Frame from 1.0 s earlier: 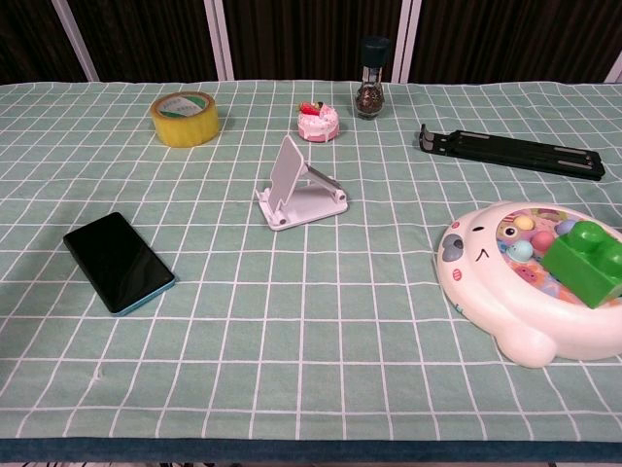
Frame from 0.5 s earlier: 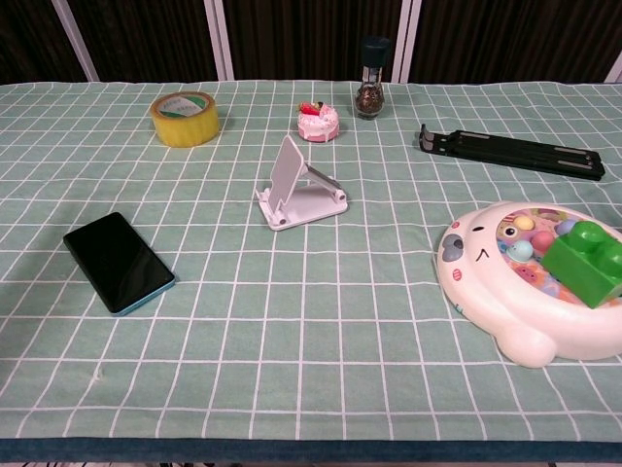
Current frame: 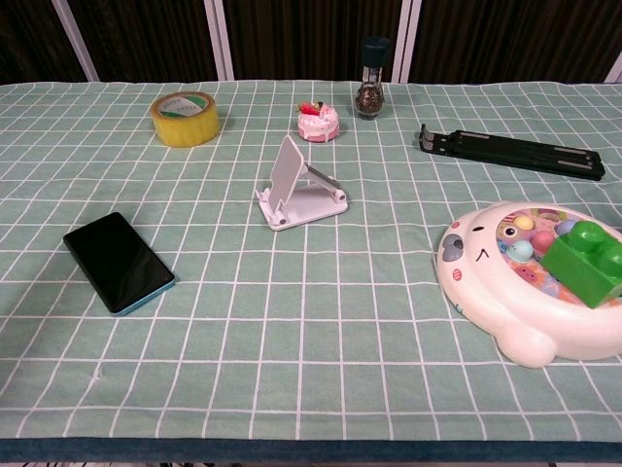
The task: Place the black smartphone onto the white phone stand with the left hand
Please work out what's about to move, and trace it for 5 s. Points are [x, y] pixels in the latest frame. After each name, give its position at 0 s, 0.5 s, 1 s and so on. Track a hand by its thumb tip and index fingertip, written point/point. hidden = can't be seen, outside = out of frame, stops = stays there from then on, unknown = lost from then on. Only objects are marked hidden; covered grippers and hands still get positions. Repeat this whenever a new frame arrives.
black smartphone: [119, 263] [119, 263] [119, 263] [119, 263] [115, 266] [113, 267] [124, 241] [162, 181] [215, 128] [245, 124] [261, 133]
left robot hand: outside [0, 224]/[67, 152] [41, 275]/[128, 206] [67, 290]/[150, 230] [79, 292]/[149, 240] [83, 291]/[146, 246] [98, 268]/[153, 218] [144, 214]/[177, 158] [219, 164]/[220, 109] [257, 151]/[243, 108] [278, 151]/[257, 119]

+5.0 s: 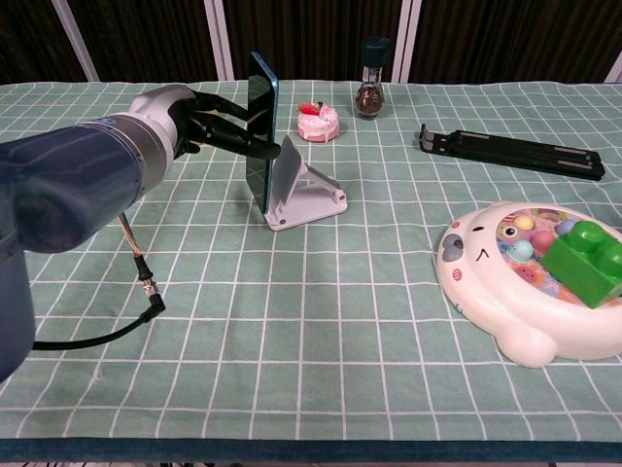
black smartphone: [261, 133] [273, 136] [277, 143] [279, 148] [280, 148] [281, 148] [279, 147] [282, 146] stops
left robot hand: [278, 151]/[257, 119] [290, 153]/[268, 122] [294, 159]/[273, 128] [294, 163]/[275, 134] [295, 163]/[276, 133] [296, 164]/[276, 133] [294, 163]/[268, 127] [286, 162]/[260, 121] [284, 166]/[257, 121] [272, 168]/[239, 108] [230, 160]/[203, 89]

